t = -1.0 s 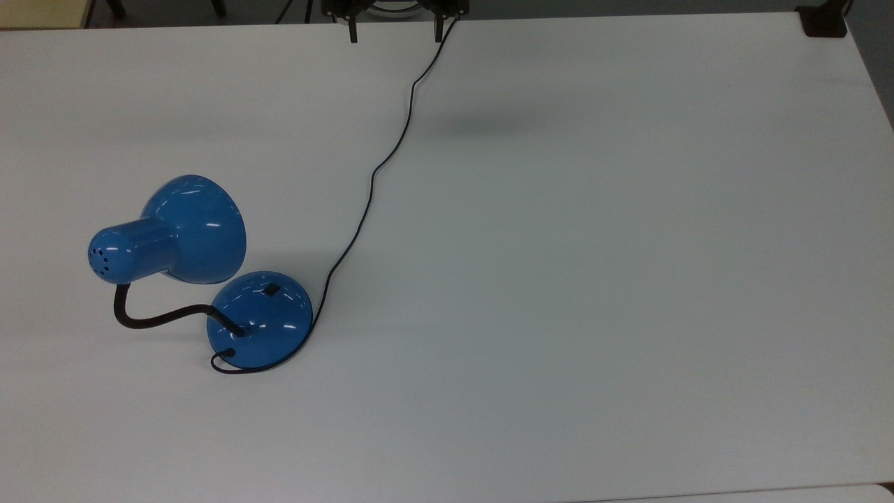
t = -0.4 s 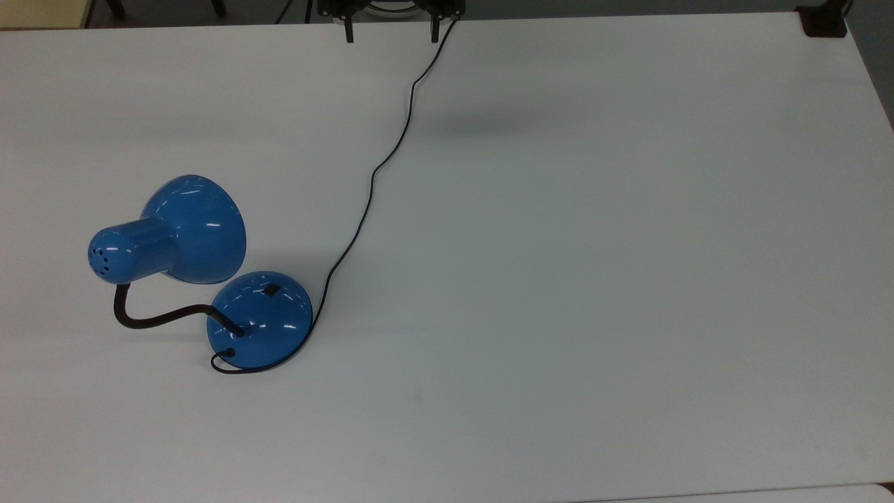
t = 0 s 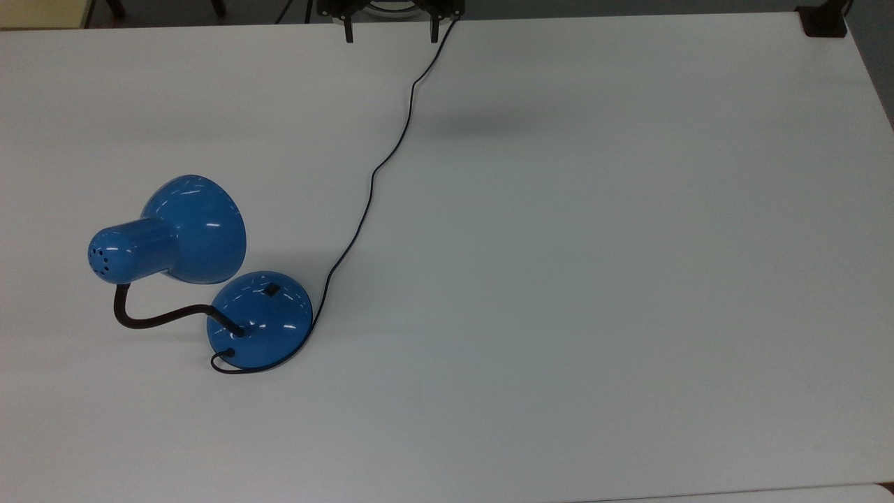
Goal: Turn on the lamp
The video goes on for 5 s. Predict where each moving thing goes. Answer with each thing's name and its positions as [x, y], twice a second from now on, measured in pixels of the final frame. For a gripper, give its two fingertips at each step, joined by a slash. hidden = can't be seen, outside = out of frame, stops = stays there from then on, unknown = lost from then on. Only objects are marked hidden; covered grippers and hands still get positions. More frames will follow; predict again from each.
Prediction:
gripper: [353, 36]/[430, 36] [371, 42]/[412, 42] [391, 44]/[392, 44] [388, 48]/[388, 48] [360, 97]/[360, 97] [345, 150]/[346, 151] [316, 203]/[317, 204] [290, 243]/[290, 243] [266, 262]/[266, 262] [259, 280]/[259, 280] [263, 288]/[263, 288]

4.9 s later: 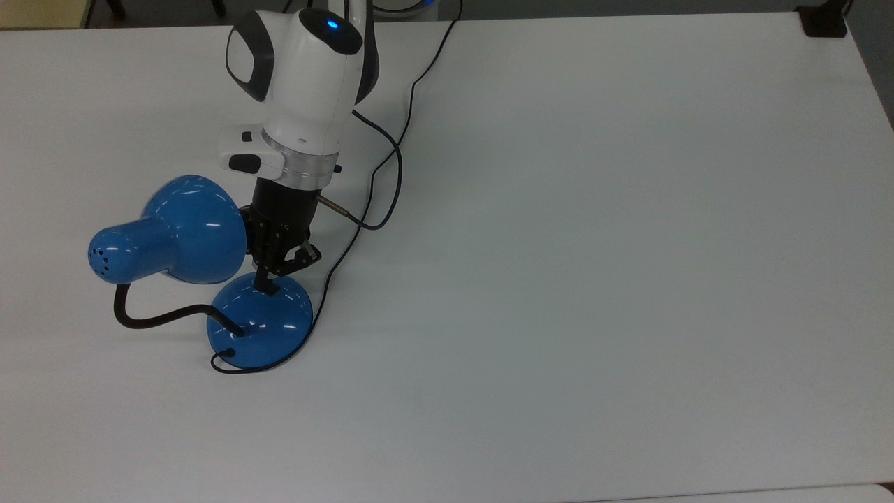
gripper: [262, 287]/[263, 287] [266, 289]/[266, 289] [267, 290]/[267, 290] [268, 291]/[268, 292] [267, 293]/[267, 294] [277, 295]/[277, 295] [345, 277]/[345, 277] [399, 196]/[400, 196] [385, 78]/[386, 78] [341, 36]/[341, 36] [328, 32]/[362, 30]

